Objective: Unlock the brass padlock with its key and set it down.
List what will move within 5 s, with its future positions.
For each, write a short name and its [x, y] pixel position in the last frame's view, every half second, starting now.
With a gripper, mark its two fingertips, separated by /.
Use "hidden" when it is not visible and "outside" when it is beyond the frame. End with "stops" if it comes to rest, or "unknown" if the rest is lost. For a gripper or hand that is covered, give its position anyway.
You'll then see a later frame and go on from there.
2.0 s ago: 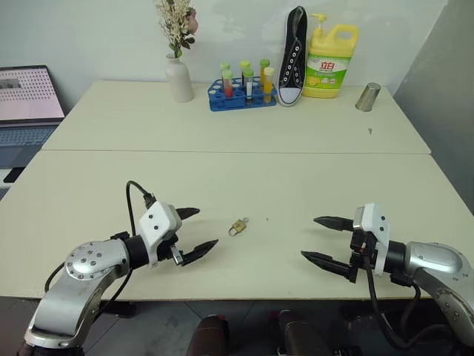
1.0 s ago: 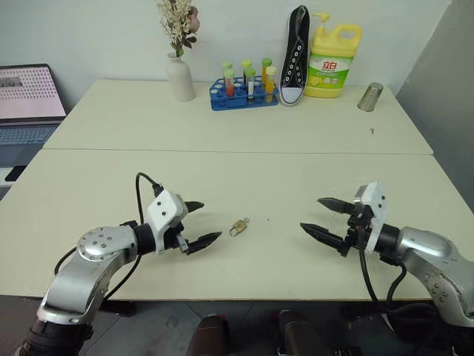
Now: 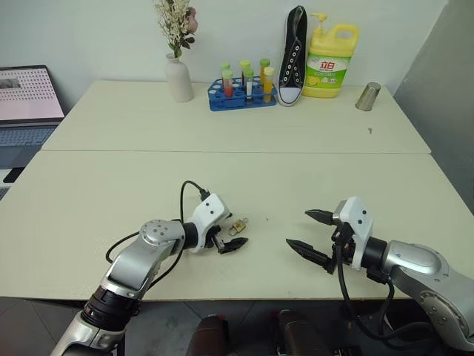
brass padlock: [238, 227] [238, 225] [245, 215] [252, 204] stops
small padlock key: [245, 220] [246, 221] [255, 213] [265, 204] [269, 205] [267, 205] [266, 205] [268, 205] [266, 203] [265, 201] [267, 205]
left gripper: [232, 214]/[248, 239] [236, 219]/[244, 231] [245, 210]/[248, 220] [256, 197]/[255, 209] stops
right gripper: [304, 212]/[286, 240] [304, 212]/[286, 240] [305, 209]/[287, 236] [306, 204]/[288, 232] [291, 194]/[275, 221] [277, 194]/[263, 218] [263, 202]/[261, 205] [264, 204]/[263, 206] [263, 202]/[262, 203] [262, 200]/[261, 201] [274, 201]/[264, 216]

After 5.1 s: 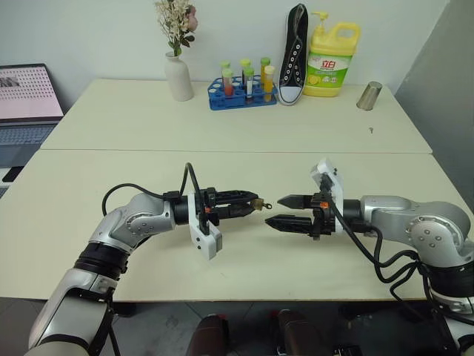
brass padlock: [255, 204] [256, 204] [256, 204] [255, 205] [259, 204] [261, 204] [262, 204] [263, 203] [264, 206] [263, 211] [261, 218]
small padlock key: [267, 206] [268, 205] [268, 205] [268, 206] [273, 205] [275, 205] [275, 205] [276, 206] [276, 209] [274, 214] [272, 221]
left gripper: [258, 196]/[256, 208] [259, 196]/[256, 208] [258, 196]/[256, 208] [258, 199]/[257, 213] [251, 191]/[251, 200] [248, 189]/[249, 186] [254, 205]/[256, 203] [260, 209]/[262, 208] [261, 202]/[263, 201] [248, 208]/[247, 220] [236, 214]/[232, 247]
right gripper: [277, 202]/[264, 220] [263, 193]/[251, 212] [255, 201]/[251, 205] [256, 202]/[251, 207] [262, 201]/[258, 206] [266, 201]/[262, 207] [266, 201]/[262, 207] [267, 201]/[263, 207] [267, 205]/[263, 211] [266, 211]/[262, 217] [264, 219]/[260, 223]

